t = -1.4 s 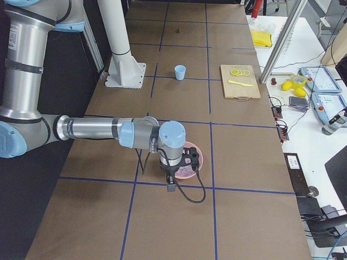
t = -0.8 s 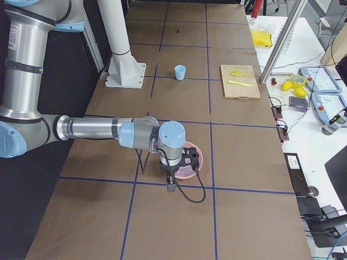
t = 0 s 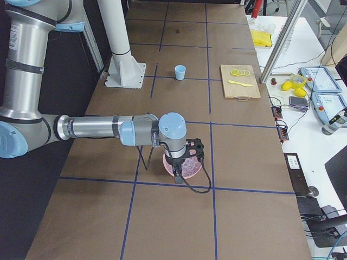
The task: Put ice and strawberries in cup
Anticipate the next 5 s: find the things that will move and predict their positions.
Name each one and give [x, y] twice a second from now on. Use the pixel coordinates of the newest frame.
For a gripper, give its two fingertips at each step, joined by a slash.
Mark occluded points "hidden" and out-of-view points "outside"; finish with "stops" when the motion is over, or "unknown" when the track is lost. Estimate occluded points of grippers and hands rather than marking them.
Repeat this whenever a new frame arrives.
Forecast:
clear ice cube: hidden hidden hidden [179, 167] [179, 167] [179, 166] [180, 161] [182, 155] [188, 131] [191, 105] [189, 82]
robot's right gripper: [176, 162]/[179, 181] [180, 151]/[183, 168] [178, 146]/[182, 162] [176, 155]/[180, 170] [175, 158]/[179, 172] [176, 161]/[178, 166] [177, 159]/[179, 164] [180, 148]/[181, 154] [186, 129]/[188, 134] [189, 101]/[190, 105] [188, 77]/[188, 80]

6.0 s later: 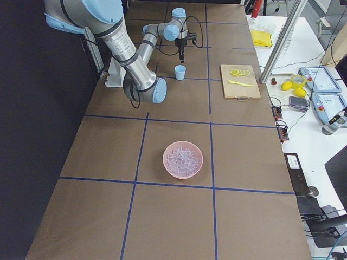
robot's right gripper: [182, 60]/[182, 63] [180, 63]/[180, 65] [179, 60]/[180, 66] [180, 55]/[181, 63] [186, 55]/[186, 63] [190, 67]/[193, 77] [192, 93]/[197, 104] [186, 118]/[194, 131] [181, 133]/[191, 146] [184, 143]/[193, 156] [182, 144]/[191, 156]

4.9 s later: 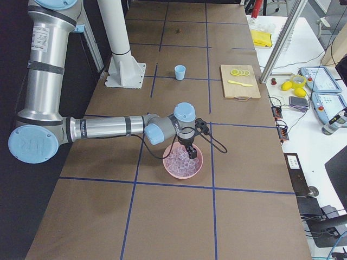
clear ice cube: [189, 158] [189, 158] [189, 158] [189, 157] [189, 156] [190, 154] [193, 144] [197, 124] [194, 102] [191, 79] [187, 69]
robot's right gripper: [183, 144]/[191, 157] [181, 144]/[189, 156] [181, 147]/[188, 158] [180, 148]/[187, 159] [182, 152]/[185, 157] [183, 151]/[186, 155] [188, 140]/[190, 145] [196, 120]/[197, 124] [197, 98]/[197, 102] [192, 74]/[192, 77] [187, 63]/[187, 66]

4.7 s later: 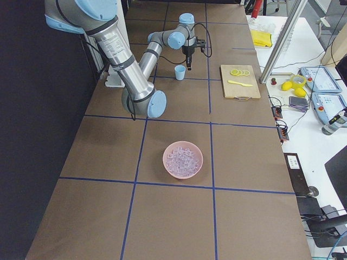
clear ice cube: [189, 69] [185, 68] [181, 66] hidden hidden hidden hidden hidden hidden hidden hidden
robot's right gripper: [190, 67]/[189, 70] [184, 62]/[184, 65] [181, 64]/[180, 66] [180, 63]/[180, 68] [181, 60]/[181, 68] [180, 70]/[183, 79] [184, 92]/[190, 102] [181, 115]/[189, 128] [178, 132]/[186, 146] [183, 145]/[190, 160] [182, 152]/[187, 167]

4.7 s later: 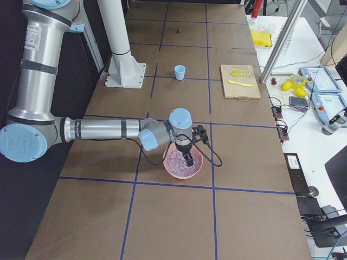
clear ice cube: [187, 171] [187, 171] [187, 169] [188, 166] [190, 162] [194, 138] [197, 110] [191, 92] [186, 74] [182, 63] [181, 64]
robot's right gripper: [183, 149]/[189, 164] [182, 156]/[187, 170] [183, 159]/[187, 170] [185, 162]/[187, 166] [188, 157]/[189, 161] [192, 137]/[194, 141] [195, 104]/[196, 107] [190, 76]/[190, 79] [184, 63]/[184, 65] [182, 62]/[182, 65] [181, 62]/[181, 65]

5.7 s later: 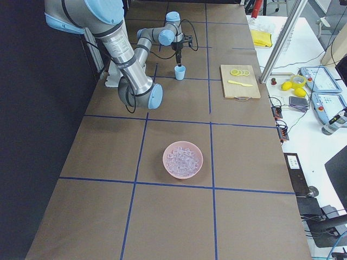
robot's left gripper: outside/[191, 1] outside/[191, 1] outside/[192, 1] outside/[195, 1] outside/[195, 1] outside/[195, 1] outside/[195, 0] outside [193, 7]/[190, 10] [187, 17]/[185, 21] [184, 24]/[182, 28]
robot's right gripper: [180, 58]/[180, 66] [184, 59]/[183, 68] [190, 73]/[192, 83] [193, 100]/[199, 111] [186, 138]/[194, 153] [174, 167]/[178, 187] [176, 172]/[177, 192] [181, 169]/[182, 190] stops

